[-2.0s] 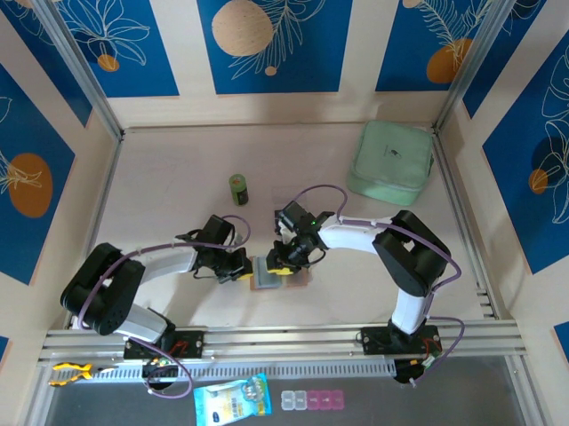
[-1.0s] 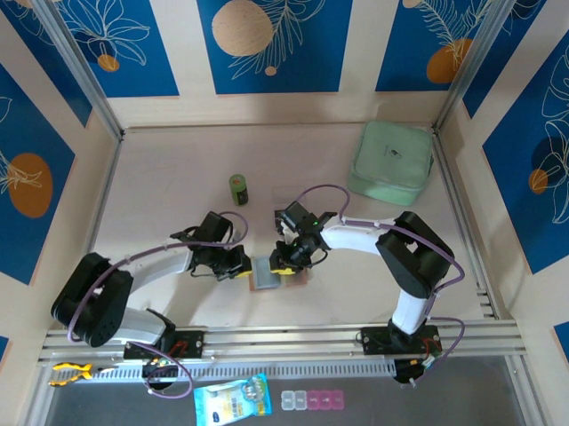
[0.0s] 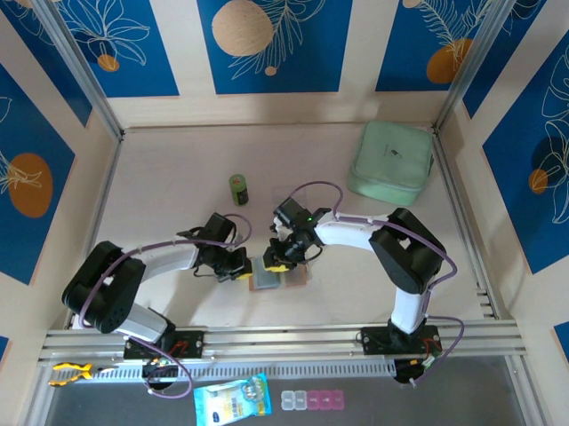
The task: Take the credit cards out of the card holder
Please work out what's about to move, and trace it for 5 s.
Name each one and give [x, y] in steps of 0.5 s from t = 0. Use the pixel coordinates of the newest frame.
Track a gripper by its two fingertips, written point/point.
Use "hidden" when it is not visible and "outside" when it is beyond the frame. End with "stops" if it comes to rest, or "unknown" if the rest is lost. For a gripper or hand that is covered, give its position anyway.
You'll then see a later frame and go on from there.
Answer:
robot's left gripper: [250, 274]/[251, 274] [250, 274]/[251, 274] [249, 271]/[250, 270] [255, 268]/[260, 266] [261, 272]/[266, 269] [265, 265]/[271, 263] [276, 265]/[288, 260] [285, 268]/[299, 262] [285, 267]/[299, 262] [266, 265]/[277, 262] [253, 275]/[259, 273]
robot's right gripper: [267, 268]/[274, 269] [271, 270]/[278, 271] [274, 269]/[280, 270] [277, 270]/[281, 271] [278, 270]/[281, 270] [279, 258]/[282, 259] [297, 247]/[301, 248] [309, 248]/[314, 249] [308, 249]/[313, 250] [290, 256]/[296, 257] [282, 261]/[288, 262]

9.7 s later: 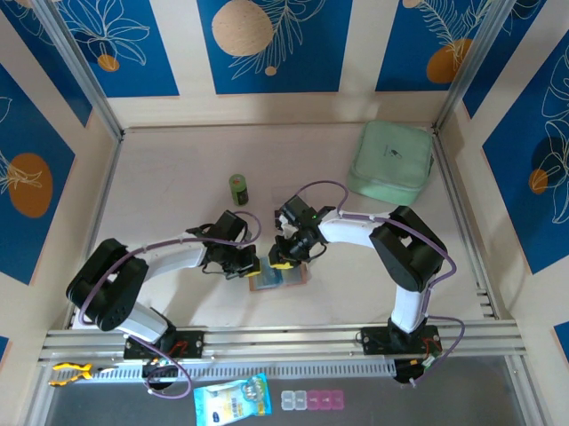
blue credit card: [272, 270] [272, 270] [273, 270] [273, 270] [274, 270] [275, 269] [282, 260] [289, 238] [293, 216] [293, 211] [293, 207]
robot's left gripper: [257, 271]/[258, 271] [257, 271]/[258, 271] [261, 271]/[262, 271] [261, 273]/[261, 273] [261, 273]/[261, 273] [261, 273]/[261, 273] [261, 273]/[261, 273] [262, 266]/[263, 266] [250, 261]/[251, 260] [241, 262]/[243, 261] [238, 262]/[241, 261]
robot's right gripper: [273, 265]/[279, 266] [274, 262]/[280, 263] [277, 263]/[283, 264] [278, 266]/[284, 267] [277, 267]/[282, 269] [279, 266]/[281, 267] [289, 259]/[290, 260] [296, 237]/[297, 237] [298, 208]/[298, 208] [298, 198]/[298, 197] [295, 192]/[295, 192]

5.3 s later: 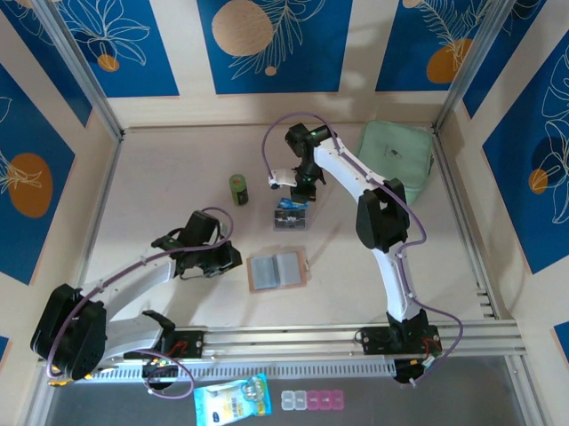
robot's left gripper: [237, 264]/[240, 263] [237, 264]/[240, 262] [237, 264]/[240, 263] [238, 264]/[241, 263] [238, 265]/[241, 263] [238, 264]/[242, 263] [239, 264]/[243, 262] [245, 267]/[248, 265] [251, 273]/[251, 273] stops
robot's right gripper: [298, 202]/[298, 202] [297, 206]/[297, 203] [295, 197]/[295, 192] [295, 195]/[296, 190] [294, 198]/[295, 189] [293, 195]/[295, 185] [294, 195]/[296, 185] [291, 188]/[297, 182] [280, 228]/[284, 228] [272, 262]/[281, 263] [267, 270]/[274, 271]

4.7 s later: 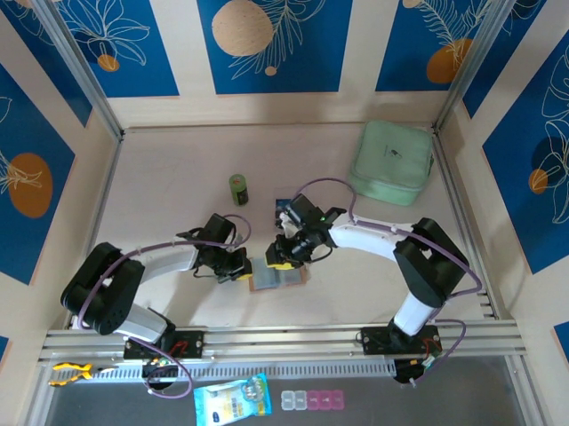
robot's left gripper: [251, 275]/[251, 274] [250, 274]/[250, 274] [250, 274]/[250, 274] [250, 274]/[250, 274] [248, 270]/[249, 270] [256, 269]/[263, 266] [257, 270]/[264, 267] [259, 269]/[265, 267] [268, 260]/[275, 258] [279, 261]/[285, 259] [288, 262]/[295, 260]
robot's right gripper: [269, 265]/[278, 266] [266, 269]/[272, 270] [267, 270]/[273, 271] [272, 272]/[278, 272] [273, 271]/[278, 272] [275, 271]/[279, 271] [275, 271]/[279, 271] [274, 265]/[280, 266] [282, 256]/[287, 257] [297, 253]/[302, 254] [306, 254]/[311, 256]

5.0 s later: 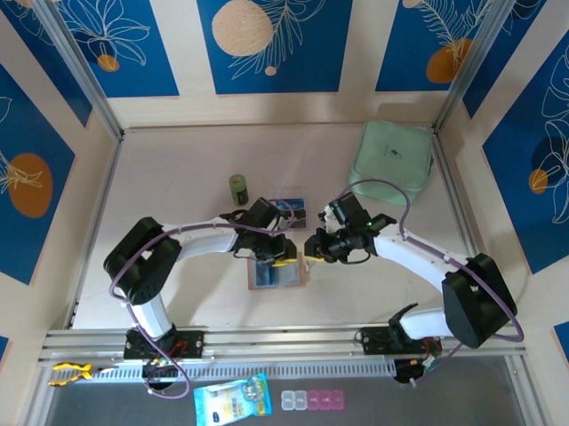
robot's left gripper: [288, 262]/[295, 260] [288, 261]/[296, 258] [271, 260]/[277, 258] [255, 267]/[257, 265] [252, 270]/[254, 270] [252, 271]/[254, 270] [252, 271]/[254, 270] [251, 270]/[253, 269] [260, 270]/[261, 269] stops
robot's right gripper: [306, 254]/[311, 256] [304, 254]/[310, 256] [288, 258]/[293, 259] [275, 264]/[280, 265] [270, 269]/[275, 270] [267, 270]/[273, 271] [268, 270]/[277, 272] [271, 269]/[280, 270] [271, 265]/[280, 266] [276, 266]/[284, 268] [277, 267]/[285, 269]

